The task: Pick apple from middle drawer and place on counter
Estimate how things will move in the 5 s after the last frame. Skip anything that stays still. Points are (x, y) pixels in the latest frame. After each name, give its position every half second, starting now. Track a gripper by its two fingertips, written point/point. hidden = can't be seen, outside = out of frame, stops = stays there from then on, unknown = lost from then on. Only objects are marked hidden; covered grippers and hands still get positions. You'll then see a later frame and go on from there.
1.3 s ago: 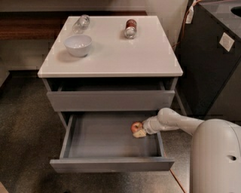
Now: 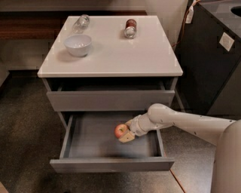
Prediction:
red apple: (122, 132) (119, 130) (116, 129) (116, 127) (116, 120) (117, 113) (117, 107) (117, 100) (115, 96) (115, 93) (116, 86)
robot gripper: (120, 141)/(120, 128) (117, 140)/(117, 126) (114, 140)/(114, 125) (114, 138)/(114, 123) (115, 131)/(114, 116) (115, 125)/(114, 109) (115, 118)/(114, 102) (114, 112)/(114, 95) (113, 108)/(113, 91) (112, 105)/(113, 88) (113, 99)/(114, 82)

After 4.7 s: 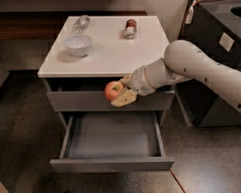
red apple: (115, 92) (117, 84) (120, 77) (121, 72) (120, 68) (120, 65) (121, 64) (132, 64) (141, 64) (148, 66) (152, 67)
robot gripper: (112, 104)/(113, 87) (114, 97)/(115, 79) (117, 89)/(119, 72) (117, 84)/(119, 68) (115, 80)/(118, 64) (115, 78)/(117, 62) (116, 77)/(119, 61) (127, 74)/(129, 61) (135, 73)/(137, 62) (143, 73)/(144, 62) (146, 75)/(148, 64)

